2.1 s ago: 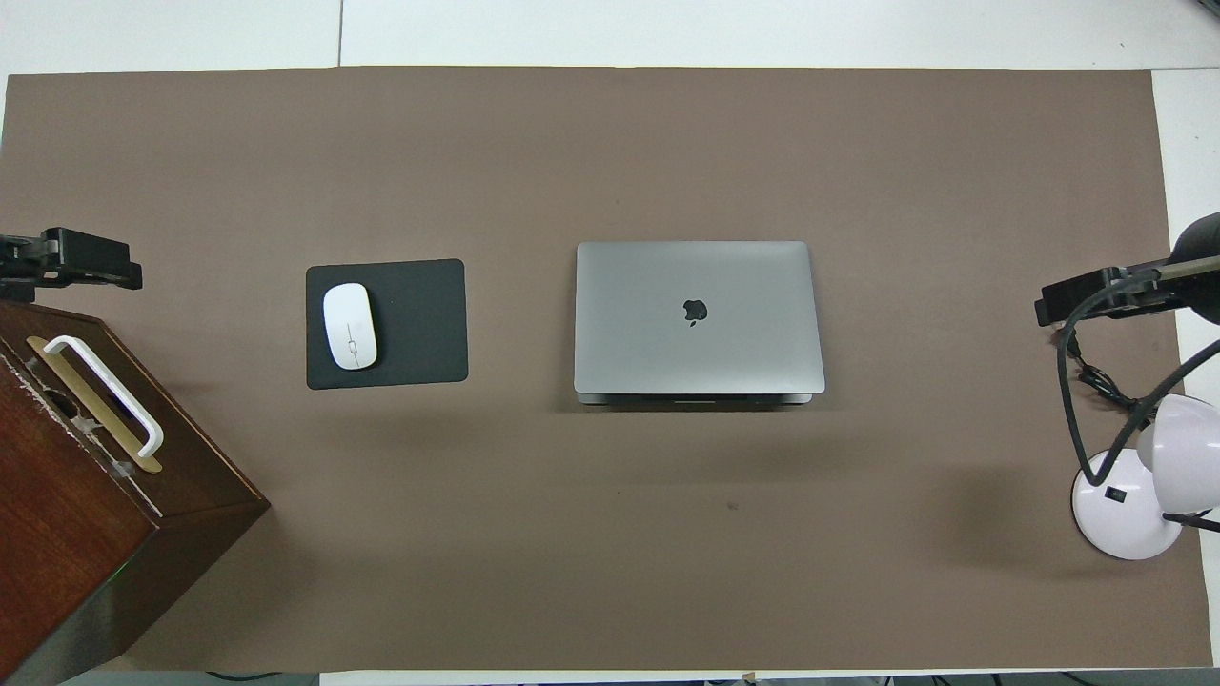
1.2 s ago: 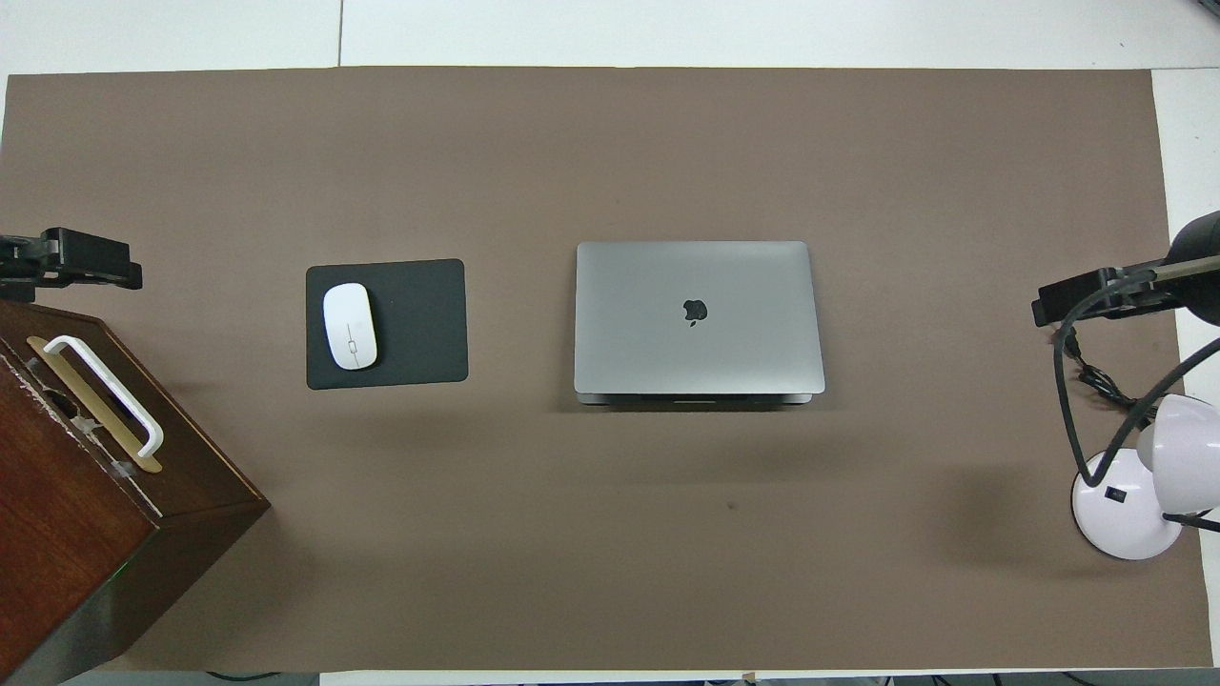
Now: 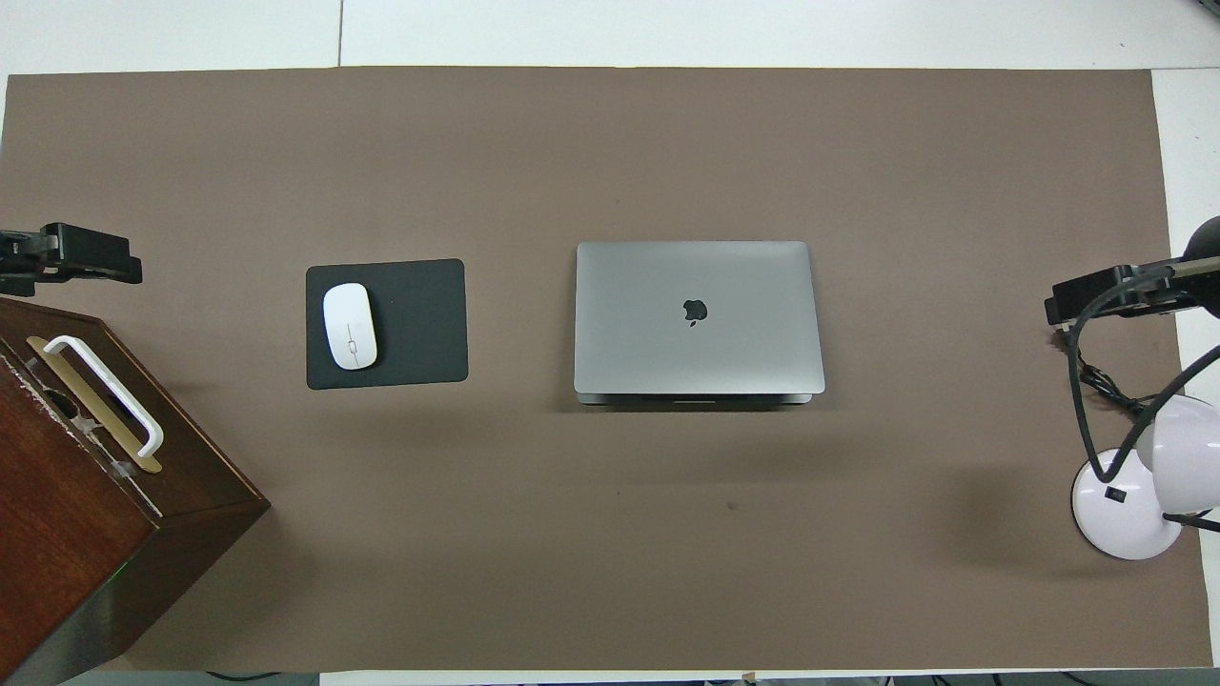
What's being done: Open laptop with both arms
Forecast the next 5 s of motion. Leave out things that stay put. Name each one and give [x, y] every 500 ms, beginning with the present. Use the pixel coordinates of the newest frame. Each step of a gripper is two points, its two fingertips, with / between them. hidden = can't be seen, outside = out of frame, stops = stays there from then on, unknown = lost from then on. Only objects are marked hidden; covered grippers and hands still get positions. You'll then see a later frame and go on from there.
robot's left gripper: [129, 269]/[28, 283] [113, 264]/[72, 271] [100, 258]/[99, 259] [199, 266]/[198, 266] [323, 318]/[322, 318] [421, 355]/[420, 354] [475, 387]/[474, 387] [515, 398]/[515, 398] [547, 418]/[547, 418] [556, 416]/[556, 416] [567, 403]/[566, 403]
robot's right gripper: [1156, 301]/[1053, 311] [1157, 301]/[1054, 310] [1140, 302]/[1039, 315] [1101, 302]/[1003, 319] [1041, 318]/[949, 341] [1010, 336]/[920, 362] [980, 331]/[894, 365] [916, 337]/[840, 380] [862, 358]/[792, 410] [829, 365]/[771, 425] [803, 373]/[751, 434]

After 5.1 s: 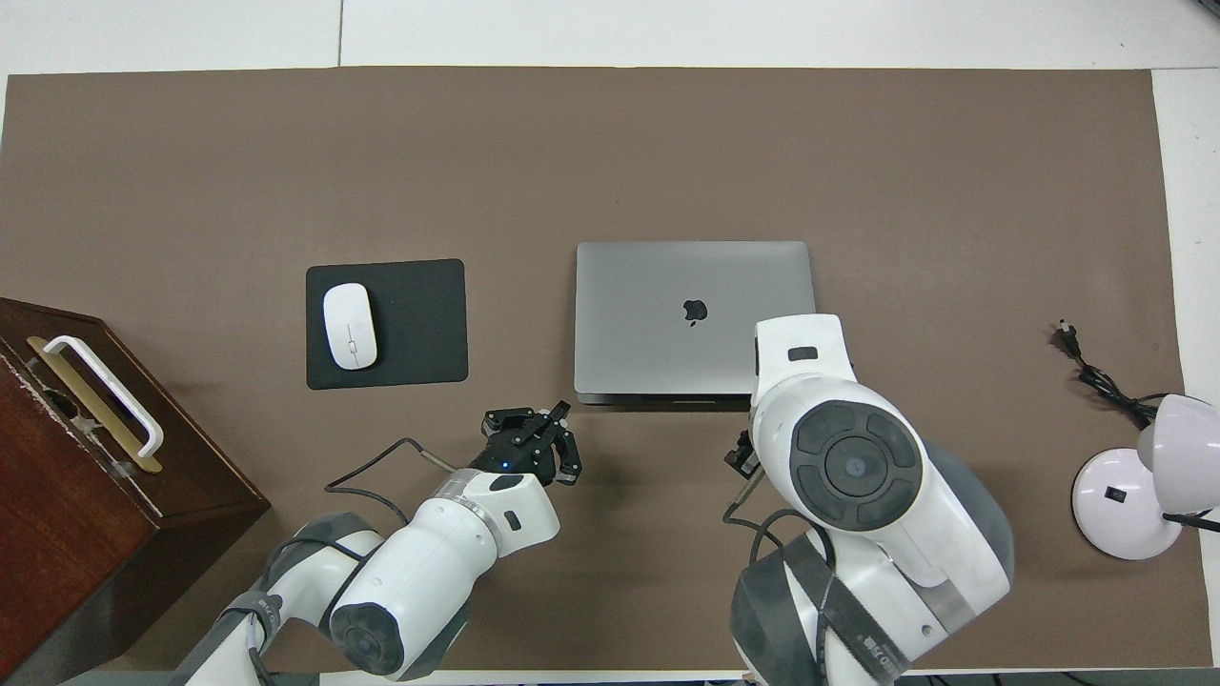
robot's left gripper: [570, 400]/[569, 400] [583, 383]/[582, 382] [584, 379]/[584, 379] stops
robot's right gripper: [803, 374]/[751, 435] [799, 388]/[750, 447] [786, 401]/[739, 460] [780, 399]/[734, 456] [777, 392]/[734, 450] [767, 388]/[726, 446] [755, 384]/[716, 442] [749, 383]/[711, 441] [748, 372]/[709, 428] [743, 363]/[705, 419] [744, 342]/[709, 401]

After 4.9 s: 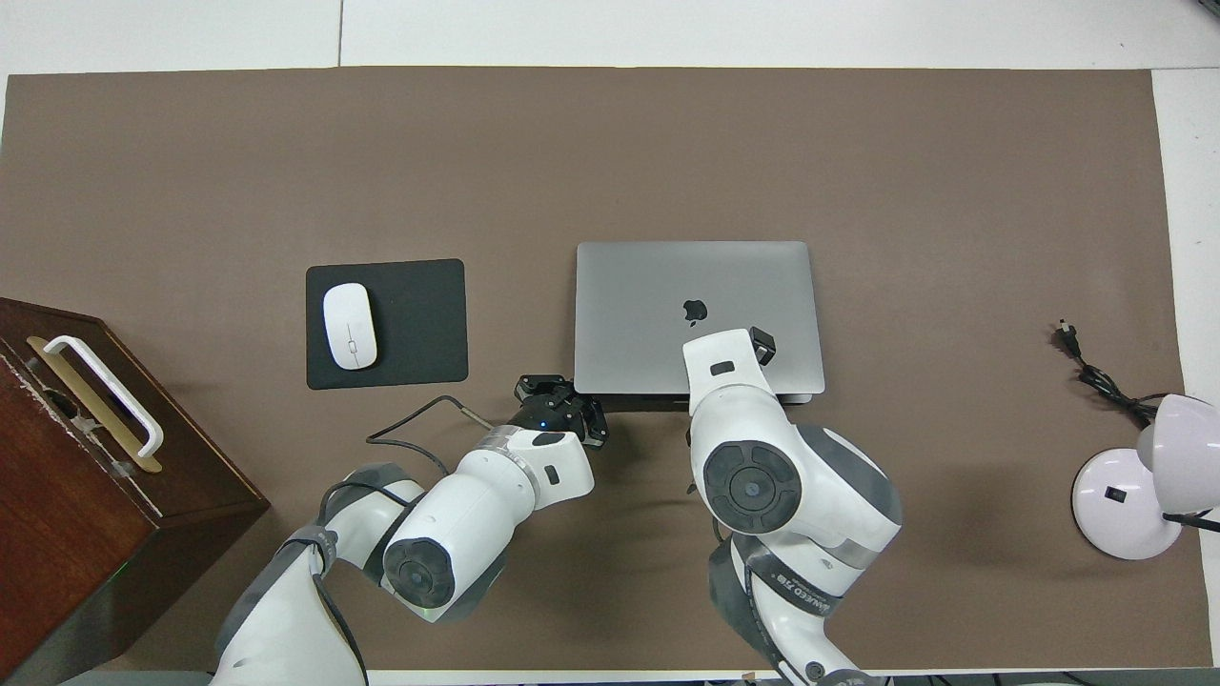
robot's right gripper: [743, 345]/[707, 403] [752, 323]/[718, 383] [760, 299]/[723, 359] [765, 271]/[725, 333] [787, 233]/[743, 299] [825, 186]/[776, 252] [840, 173]/[785, 236] [849, 164]/[793, 222] [847, 181]/[789, 234] [883, 202]/[819, 259] [953, 255]/[876, 301]

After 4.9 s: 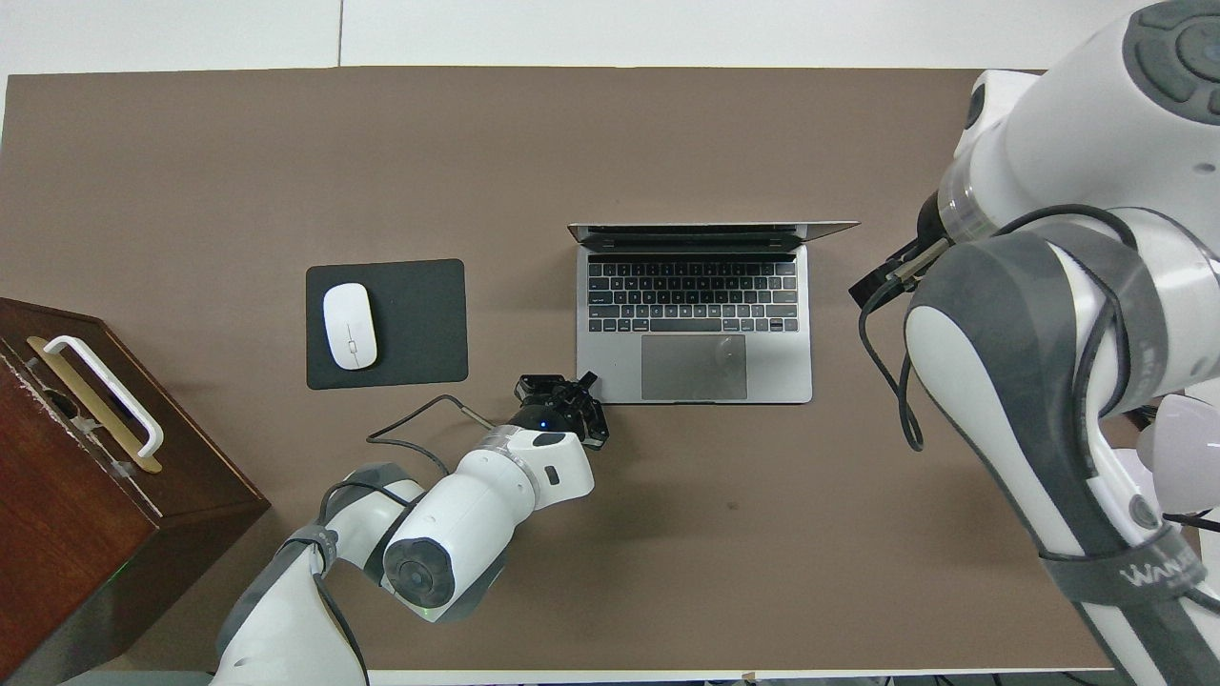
robot's left gripper: [592, 375]/[592, 375] [592, 375]/[592, 375] [592, 375]/[592, 375] [592, 375]/[591, 375] [590, 371]/[590, 371] [583, 354]/[582, 353] [535, 377]/[534, 376] [436, 371]/[397, 360] [348, 362]/[255, 351] [204, 321]/[104, 330] [113, 302]/[1, 319]
robot's right gripper: [946, 248]/[871, 296] [988, 291]/[904, 328] [1032, 302]/[943, 335] [1056, 301]/[965, 329] [1067, 294]/[973, 303] stops

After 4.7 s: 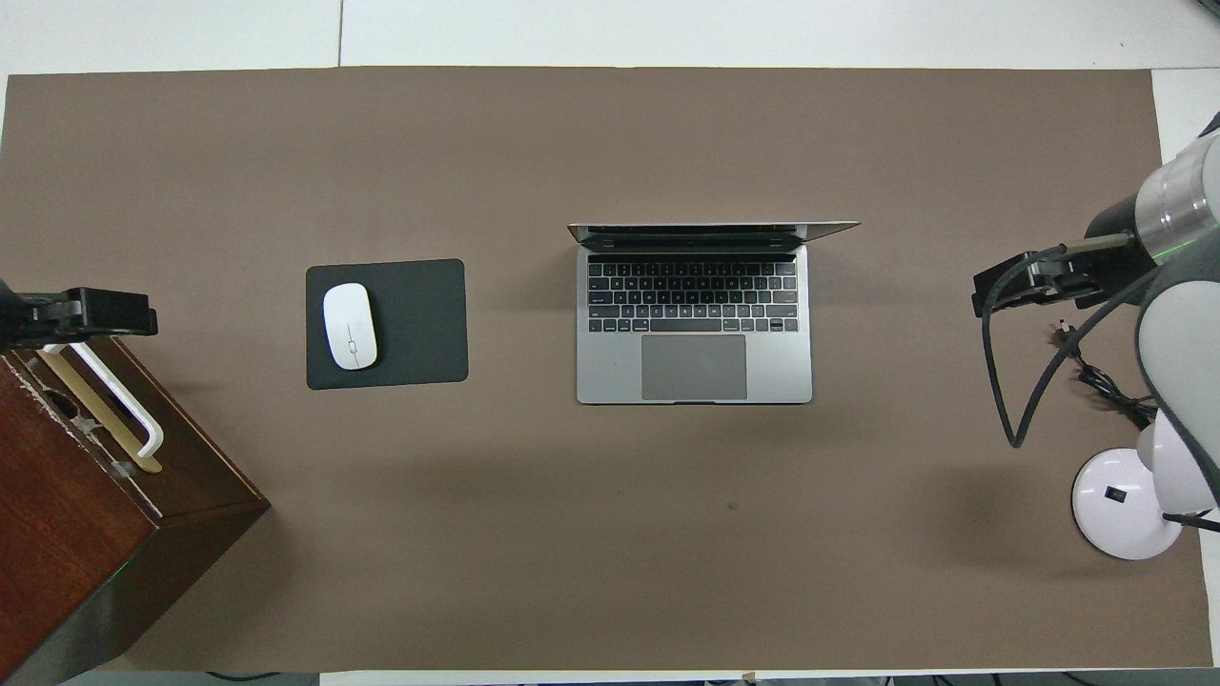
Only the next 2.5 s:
robot's left gripper: [145, 320]/[37, 335] [123, 307]/[13, 325] [114, 303]/[6, 322] [106, 298]/outside [112, 293]/[4, 302] [113, 291]/[4, 300]

